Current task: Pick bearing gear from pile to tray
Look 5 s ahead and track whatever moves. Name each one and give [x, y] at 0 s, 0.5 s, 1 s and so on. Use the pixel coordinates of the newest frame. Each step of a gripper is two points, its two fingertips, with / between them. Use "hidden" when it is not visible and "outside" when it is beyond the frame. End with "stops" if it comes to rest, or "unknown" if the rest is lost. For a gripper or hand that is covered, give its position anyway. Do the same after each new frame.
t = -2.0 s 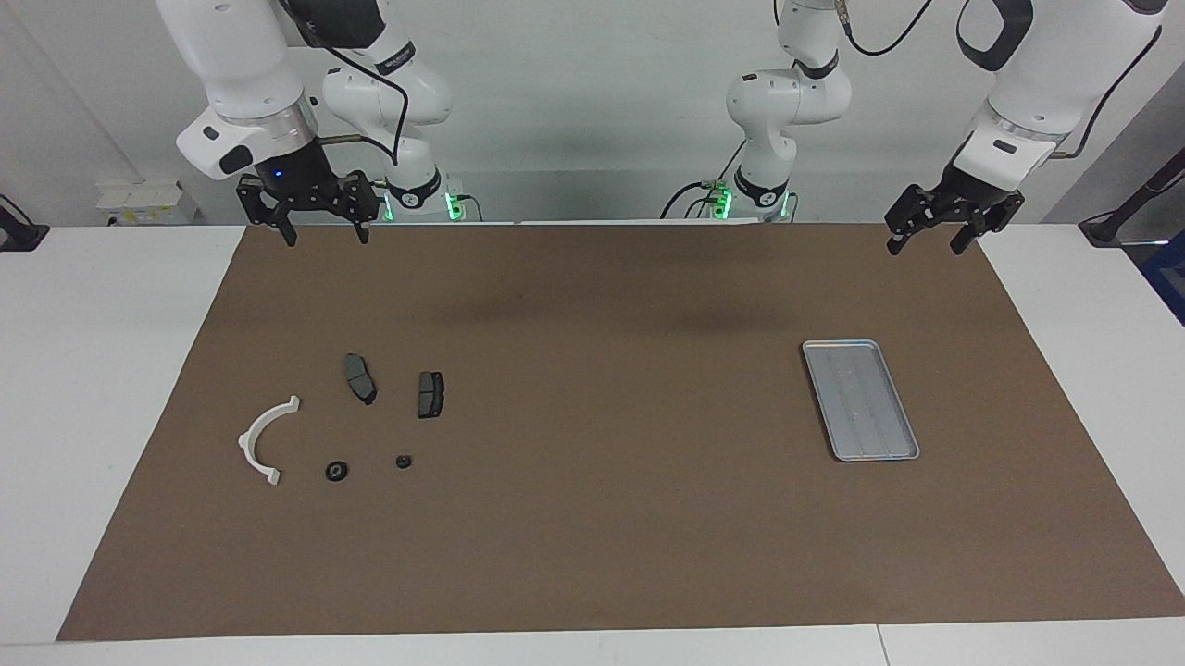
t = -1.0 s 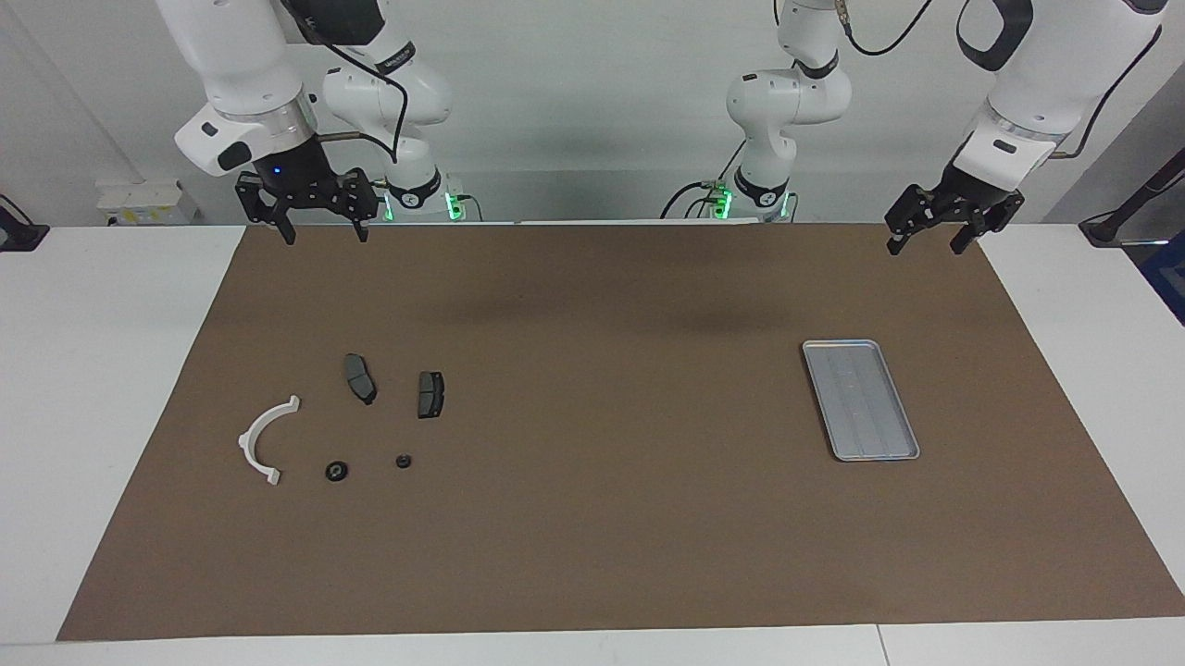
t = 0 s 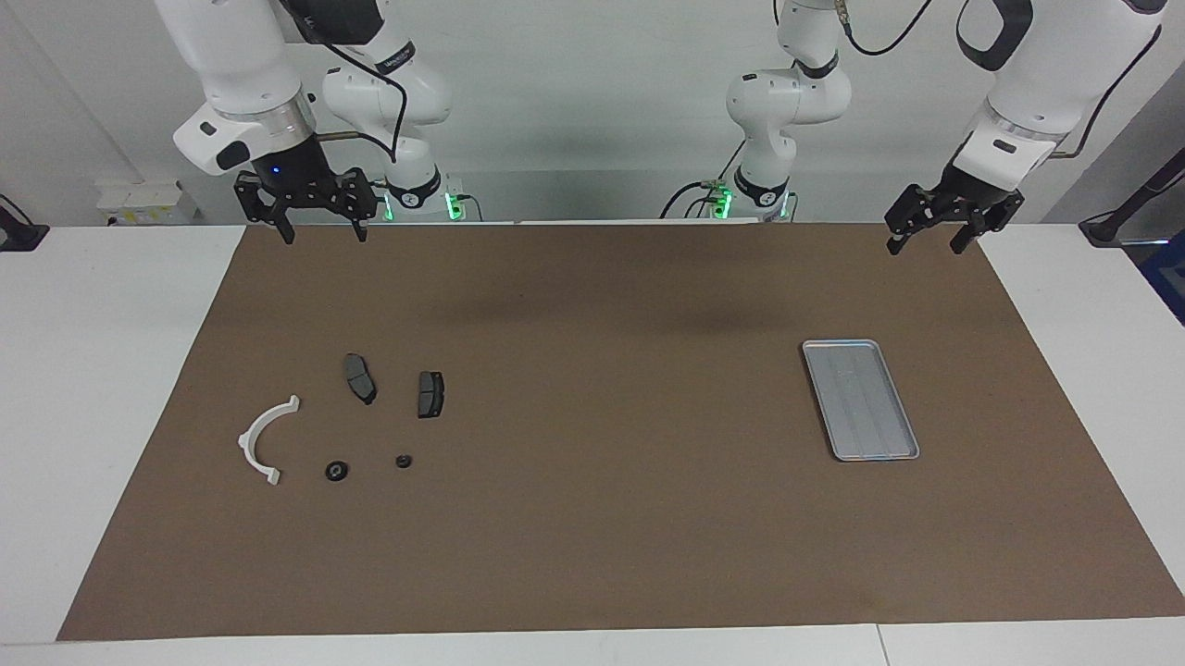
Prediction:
robot's right gripper: [293, 239]/[360, 237] [290, 239]/[357, 237] [278, 239]/[345, 238] [271, 239]/[337, 239] [272, 239]/[339, 239] [274, 242]/[341, 242] [292, 263]/[357, 262] [324, 318]/[386, 316] [356, 377]/[411, 383] [363, 412]/[414, 426] [391, 444]/[438, 462]

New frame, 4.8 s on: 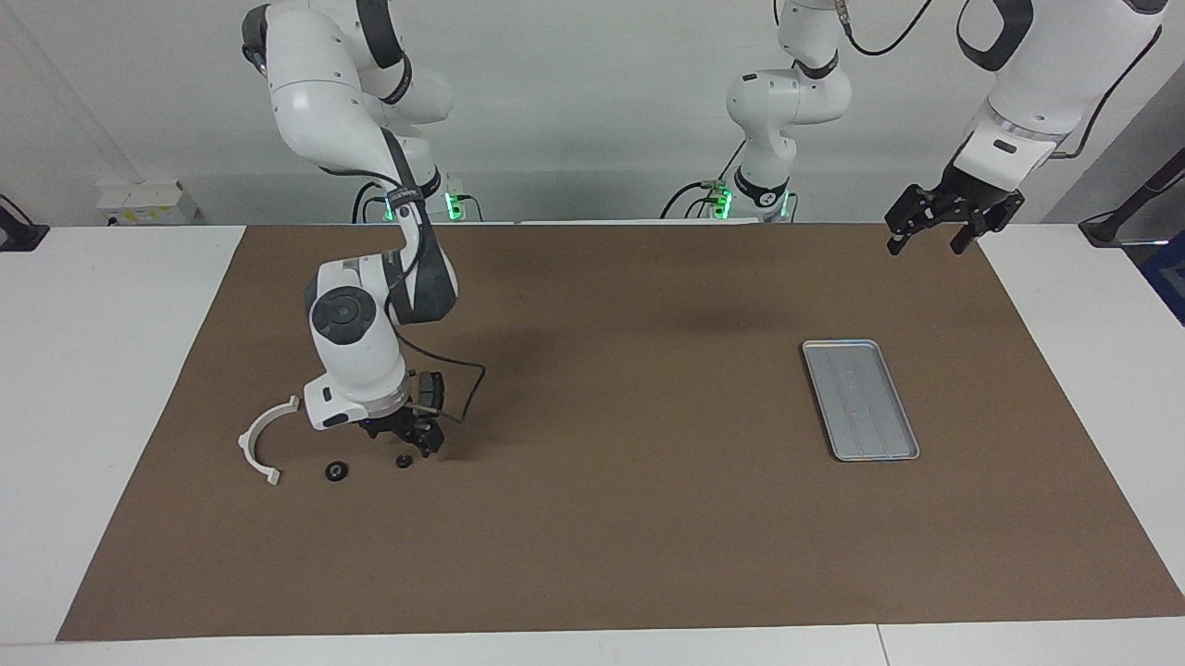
small black bearing gear: [404, 461] [404, 461] [404, 461] [404, 461] [404, 461] [404, 461] [404, 461] [404, 461] [405, 459] [409, 440] [468, 384]
robot's right gripper: [377, 435]/[425, 453] [388, 451]/[436, 469] [378, 457]/[422, 475] [372, 458]/[413, 477] [376, 457]/[417, 476] [379, 455]/[416, 472] [387, 456]/[415, 469] [393, 458]/[405, 463] [393, 458]/[405, 463] [388, 450]/[401, 455] [443, 377]/[458, 381]

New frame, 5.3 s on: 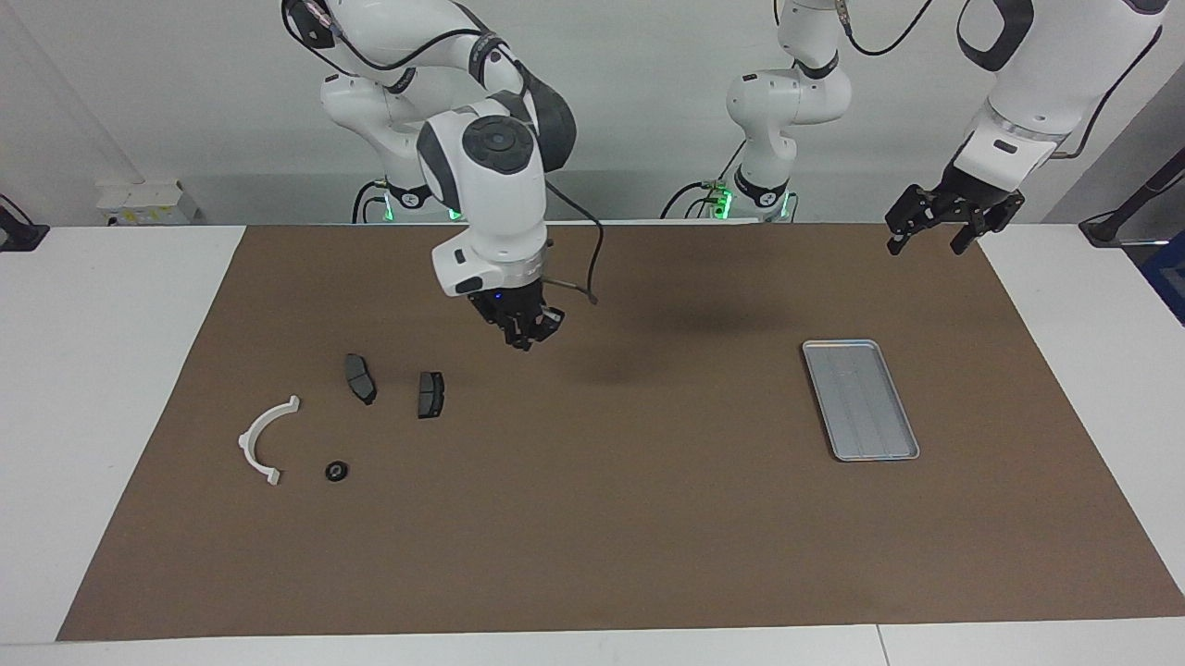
small black bearing gear: [524, 346] [598, 333] [614, 351] [616, 378] [610, 388] stops
robot's left gripper: [897, 249]/[956, 248] [897, 249]/[956, 248] [897, 249]/[956, 248] [897, 249]/[956, 248] [899, 249]/[957, 248] [903, 250]/[962, 247] [869, 255]/[928, 254] [857, 279]/[908, 276] [822, 298]/[877, 291] [751, 340]/[803, 329] [663, 325]/[714, 312]
robot's right gripper: [505, 344]/[519, 349] [596, 325]/[608, 331] [606, 357]/[617, 363] [610, 380]/[621, 386] [605, 389]/[616, 395] [605, 389]/[616, 395] [593, 383]/[623, 399] [576, 377]/[618, 404] [517, 410]/[562, 436] [443, 419]/[495, 439] [337, 409]/[397, 419]

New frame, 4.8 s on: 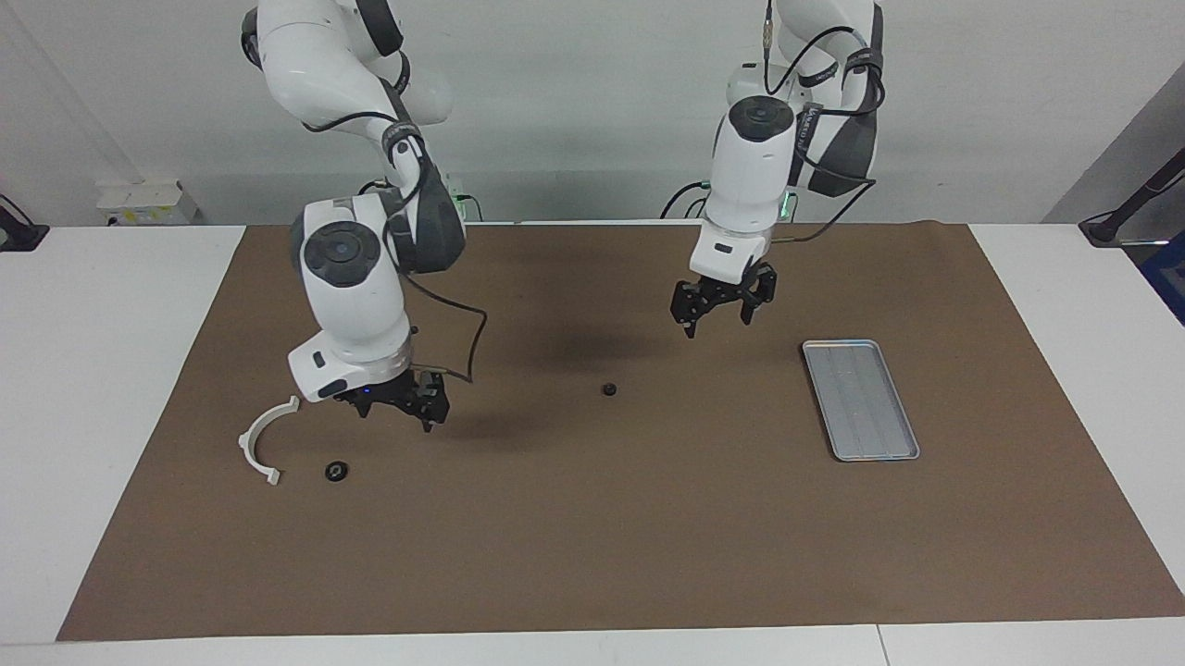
robot's left gripper: [698, 336]/[749, 323] [628, 323]/[678, 311] [594, 351]/[642, 339] [601, 371]/[648, 358] [598, 378]/[644, 366] [595, 378]/[642, 369] [592, 391]/[641, 380] [582, 400]/[630, 390] stops
robot's right gripper: [377, 414]/[434, 428] [297, 410]/[360, 416] [300, 425]/[361, 429] [308, 437]/[364, 444] [310, 458]/[362, 467] [314, 466]/[364, 475] [317, 468]/[364, 476] [320, 471]/[359, 477] [328, 476]/[347, 479] stops

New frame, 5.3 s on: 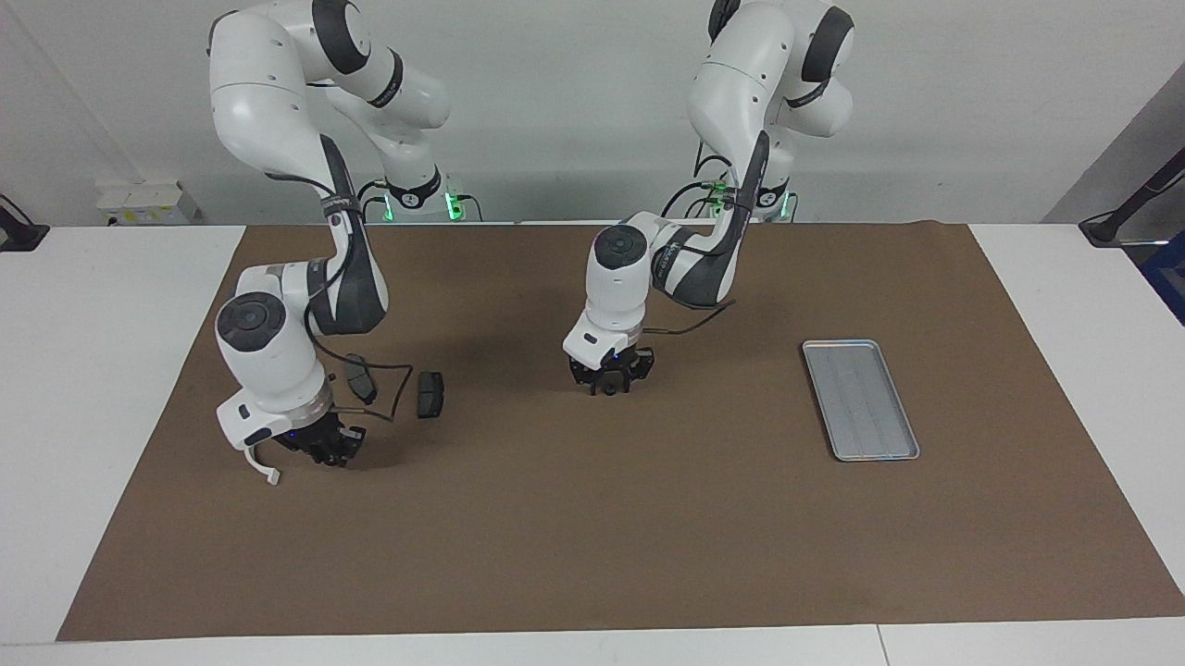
small black bearing gear: [609, 388] [613, 386] [666, 379] [815, 372] [894, 373] [888, 367] [871, 360] [858, 363] [851, 365] stops
larger black bearing gear: [333, 457] [328, 435] [320, 393] [333, 358] [395, 324] [492, 287] [556, 276] [601, 303] [619, 340] [627, 353] [628, 370]
robot's left gripper: [591, 393]/[624, 390] [601, 392]/[613, 391] [641, 382]/[655, 381] [825, 372]/[840, 372] [916, 370]/[930, 371] [882, 363]/[895, 364] [867, 362]/[879, 363] [853, 366]/[865, 367] [848, 367]/[860, 368] stops
robot's right gripper: [322, 460]/[342, 463] [310, 424]/[333, 427] [306, 398]/[330, 401] [319, 357]/[343, 359] [377, 325]/[401, 325] [487, 286]/[509, 290] [541, 266]/[561, 273] [592, 306]/[611, 313] [608, 340]/[626, 346] [618, 360]/[636, 364] [624, 372]/[642, 376]

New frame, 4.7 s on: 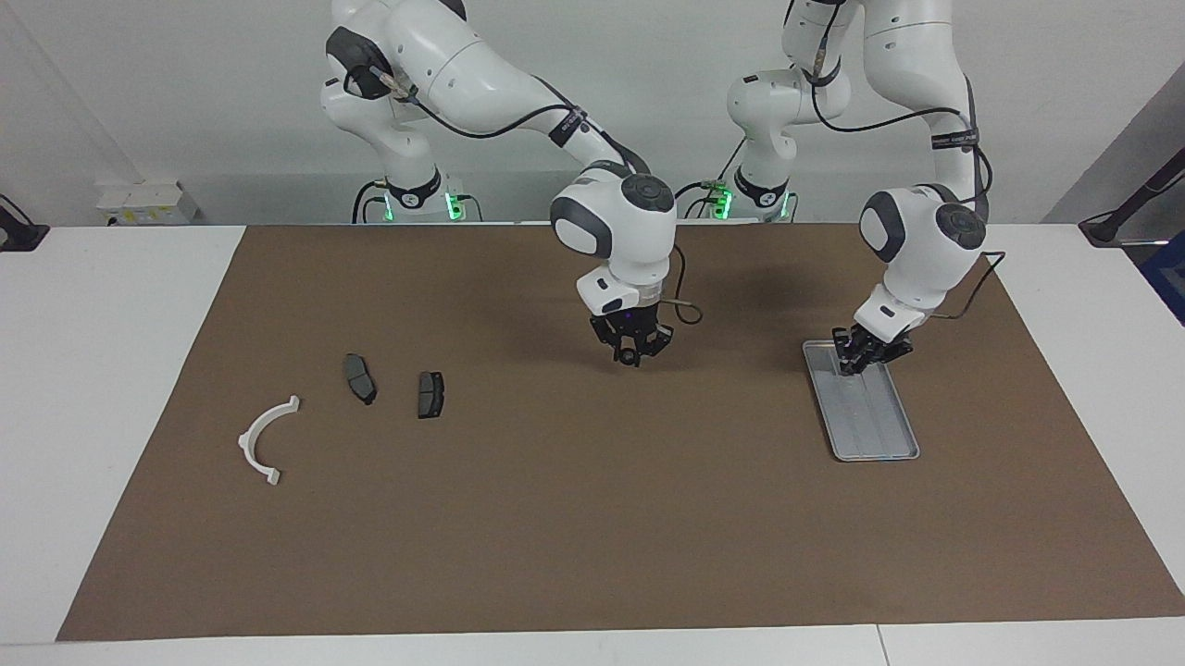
larger black bearing gear: [629, 357] [628, 377] [624, 384] stops
robot's left gripper: [844, 372]/[856, 373] [842, 373]/[853, 374] [842, 373]/[853, 374] [841, 373]/[854, 375] [835, 376]/[860, 378] [844, 377]/[858, 379] [837, 377]/[863, 379] [836, 374]/[870, 377] [861, 372]/[899, 374] [806, 386]/[845, 382] [731, 404]/[766, 394]
robot's right gripper: [623, 362]/[641, 367] [618, 379]/[636, 383] [609, 391]/[626, 395] [610, 392]/[627, 396] [612, 393]/[630, 397] [611, 392]/[631, 397] [597, 385]/[643, 397] [596, 386]/[642, 397] [592, 384]/[640, 398] [557, 365]/[611, 379] [487, 329]/[547, 339]

